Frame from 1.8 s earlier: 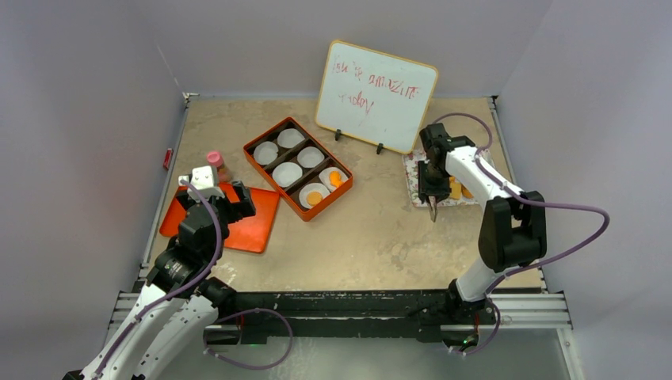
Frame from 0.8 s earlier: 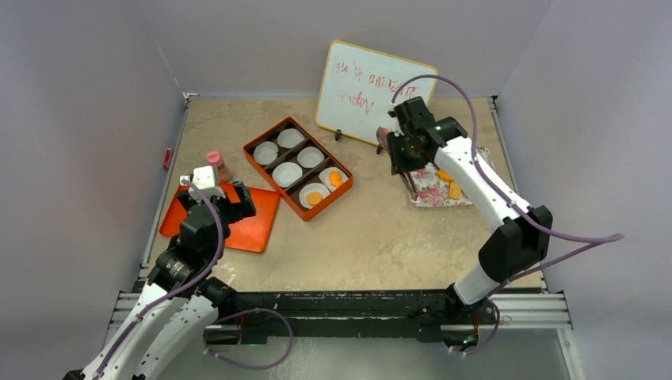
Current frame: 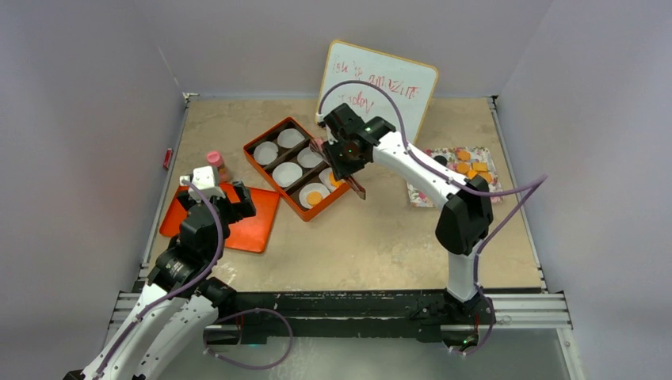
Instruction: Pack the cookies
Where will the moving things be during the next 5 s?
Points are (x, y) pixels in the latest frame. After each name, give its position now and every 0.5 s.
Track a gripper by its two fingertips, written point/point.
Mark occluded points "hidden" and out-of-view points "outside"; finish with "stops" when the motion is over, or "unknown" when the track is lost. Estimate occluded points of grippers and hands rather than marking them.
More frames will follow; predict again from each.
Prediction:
metal tongs: (339, 169) (330, 173) (328, 174) (328, 172) (337, 166) (374, 164) (413, 175) (433, 177) (444, 176) stops
pink round cookie: (319, 143) (310, 151) (309, 156) stops
robot's right gripper: (338, 177)/(346, 173) (329, 180)/(336, 176) (328, 184)/(337, 179) (325, 182)/(337, 176) (327, 171)/(338, 166) (368, 171)/(380, 167) (407, 185)/(420, 183) (432, 185)/(445, 187) (435, 187)/(449, 189) (435, 184)/(449, 186) (437, 182)/(448, 183)

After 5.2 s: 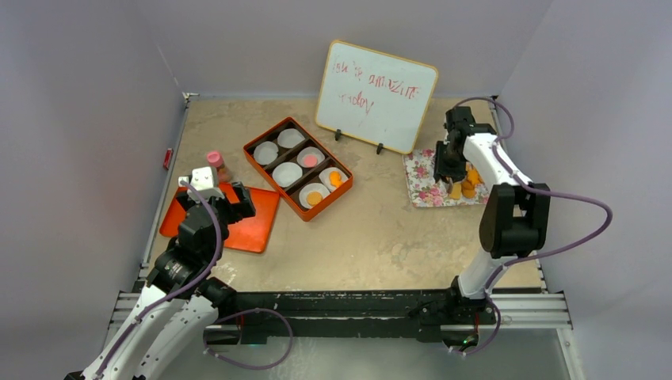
metal tongs: (444, 172) (440, 162) (397, 154) (355, 159) (321, 170) (309, 179) stops
black round cookie: hidden (433, 143) (381, 132) (334, 140) (298, 155) (286, 167) (284, 170) stops
robot's right gripper: (438, 181)/(449, 182) (429, 170)/(439, 171) (390, 160)/(400, 158) (351, 168)/(361, 165) (320, 179)/(329, 175) (307, 189)/(315, 184) stops

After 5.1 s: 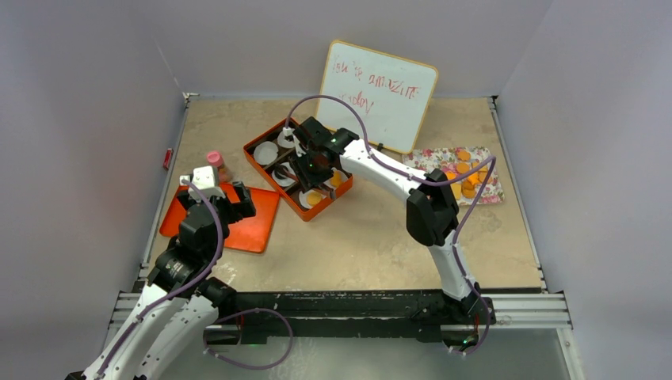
orange compartment box: (298, 169) (298, 169) (298, 169) (298, 169) (298, 169) (298, 169) (298, 169) (298, 169) (298, 169) (308, 178) (315, 185)
metal tongs: (306, 180) (303, 180) (303, 180) (305, 176) (312, 175) (346, 173) (402, 171) (430, 181) (434, 184) (438, 183) (442, 181)
pink round cookie: hidden hidden hidden hidden hidden (310, 161) (310, 161) (310, 161) hidden hidden (327, 176)
black round cookie: (281, 172) (281, 173) (280, 173) (280, 173) (280, 173) (280, 173) (280, 173) hidden hidden hidden (297, 190)
robot's left gripper: (212, 194)/(248, 188) (212, 193)/(247, 188) (212, 193)/(247, 188) (212, 193)/(247, 188) (213, 193)/(248, 188) (242, 194)/(274, 195) (278, 192)/(305, 199) (303, 189)/(328, 197) (322, 194)/(344, 204) (337, 212)/(357, 227) (349, 245)/(366, 263)
robot's right gripper: (303, 191)/(314, 185) (300, 190)/(310, 184) (301, 192)/(310, 187) (304, 188)/(310, 185) (309, 189)/(314, 187) (339, 180)/(346, 176) (398, 176)/(411, 174) (422, 183)/(438, 184) (425, 183)/(442, 185) (429, 183)/(446, 185) (435, 184)/(452, 187)

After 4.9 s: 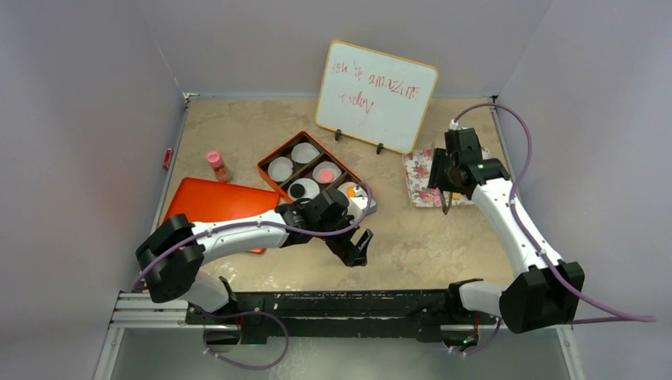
orange compartment box: (315, 185) (315, 185) (316, 186) (324, 196) stops
metal tongs: (442, 182) (445, 181) (447, 181) (449, 181) (454, 186) (456, 192) (459, 198) (460, 205) (462, 200) (455, 189) (425, 174)
pink round cookie: (327, 176) hidden (327, 176) hidden (336, 189) stops
black round cookie: (297, 190) hidden hidden hidden hidden hidden (306, 202) stops
yellow rectangular biscuit: (455, 190) (455, 190) (455, 190) (455, 190) hidden hidden hidden hidden hidden (444, 166) (412, 152)
robot's left gripper: (350, 243)/(366, 262) (344, 207)/(367, 225) (347, 213)/(367, 231) (352, 233)/(369, 253) (321, 196)/(346, 212) (258, 185)/(291, 192) (247, 184)/(281, 189) (244, 182)/(278, 186) (243, 182)/(278, 185) (239, 181)/(274, 184) (231, 181)/(267, 181)
robot's right gripper: (434, 183)/(451, 186) (438, 184)/(455, 188) (440, 185)/(457, 188) (440, 187)/(456, 190) (442, 193)/(458, 197) (445, 203)/(461, 209) (445, 209)/(461, 215) (447, 214)/(457, 218) (449, 211)/(458, 214) (447, 198)/(455, 201) (419, 180)/(427, 180)

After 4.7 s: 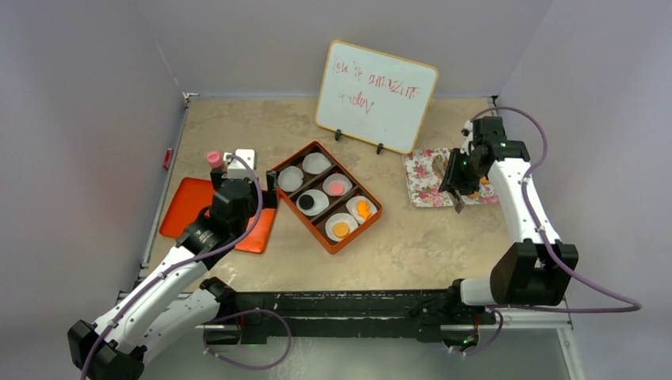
metal tongs: (449, 185) (409, 167) (369, 167) (336, 169) (334, 172) (334, 173) (334, 174) (335, 171) (349, 164) (392, 169) (440, 173)
yellow rectangular biscuit: (440, 164) (393, 144) (350, 146) (317, 153) (317, 157) (318, 159) (318, 161) stops
robot's right gripper: (441, 190)/(449, 192) (403, 174)/(410, 174) (360, 172)/(368, 170) (335, 179)/(342, 177) (333, 180)/(340, 178) (333, 184)/(340, 181) (332, 185)/(341, 181) (330, 182)/(341, 178) (341, 170)/(353, 166) (389, 180)/(402, 178) (434, 183)/(449, 185)

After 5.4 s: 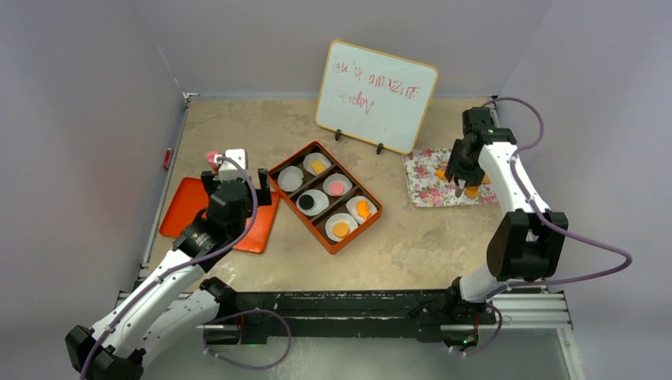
metal tongs: (458, 171) (463, 169) (464, 168) (464, 167) (464, 162) (455, 160) (411, 161) (368, 163) (330, 172) (313, 181) (313, 183)
orange round cookie: hidden hidden hidden hidden hidden (450, 140) (398, 139) (349, 142) (308, 156) (291, 168) (291, 171)
robot's right gripper: (452, 180)/(467, 185) (455, 175)/(470, 179) (456, 174)/(469, 177) (457, 175)/(466, 177) (459, 169)/(469, 172) (448, 166)/(457, 168) (406, 168)/(415, 167) (363, 172)/(372, 169) (323, 181)/(331, 177) (314, 192)/(321, 187) (313, 196)/(320, 191)

